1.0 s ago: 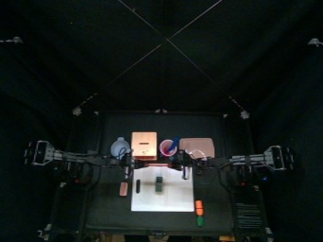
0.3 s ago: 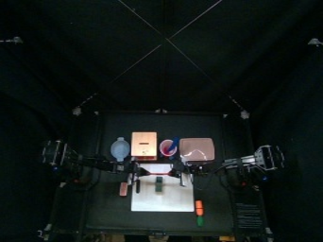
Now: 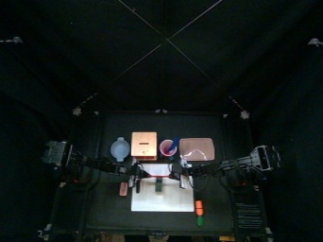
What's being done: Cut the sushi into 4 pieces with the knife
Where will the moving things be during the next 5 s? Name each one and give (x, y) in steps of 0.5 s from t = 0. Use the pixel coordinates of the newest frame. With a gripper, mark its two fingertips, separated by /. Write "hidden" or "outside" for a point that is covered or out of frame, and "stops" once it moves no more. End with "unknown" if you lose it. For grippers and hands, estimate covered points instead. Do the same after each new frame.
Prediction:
red knife: (160, 176) (160, 177) (159, 178) (159, 179) (158, 180) (159, 174) (161, 178) (161, 181) (161, 184) stops
sushi piece with red filling: (159, 179) (159, 179) (159, 179) (159, 178) (159, 177) (159, 171) stops
robot's left gripper: (150, 177)/(150, 177) (150, 178)/(150, 178) (150, 179)/(150, 180) (151, 180)/(151, 180) (151, 180)/(151, 181) (153, 174)/(153, 174) (151, 179)/(151, 180) (151, 184)/(151, 184) stops
robot's right gripper: (169, 177)/(169, 176) (169, 179)/(169, 178) (169, 180)/(169, 179) (170, 180)/(170, 180) (170, 181)/(170, 180) (171, 174)/(171, 173) (171, 177)/(171, 177) (171, 181)/(171, 180) (170, 182)/(170, 181) (170, 185)/(170, 184) (170, 185)/(170, 184)

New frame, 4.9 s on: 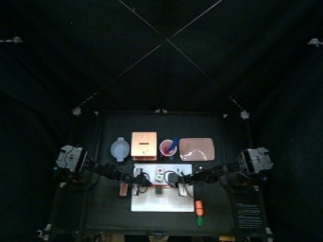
red knife: (159, 186) (160, 180) (160, 183) (160, 186) (159, 187) (159, 188) (159, 190) (159, 191) (160, 192) (160, 187) (160, 186)
robot's left gripper: (151, 187)/(150, 187) (152, 180)/(152, 180) (150, 183)/(150, 183) (149, 190)/(149, 191) (149, 190)/(148, 191) (148, 191)/(147, 191) (149, 193)/(149, 194) (149, 195)/(149, 195) (150, 195)/(150, 196) (151, 189)/(151, 189) (151, 187)/(151, 190)

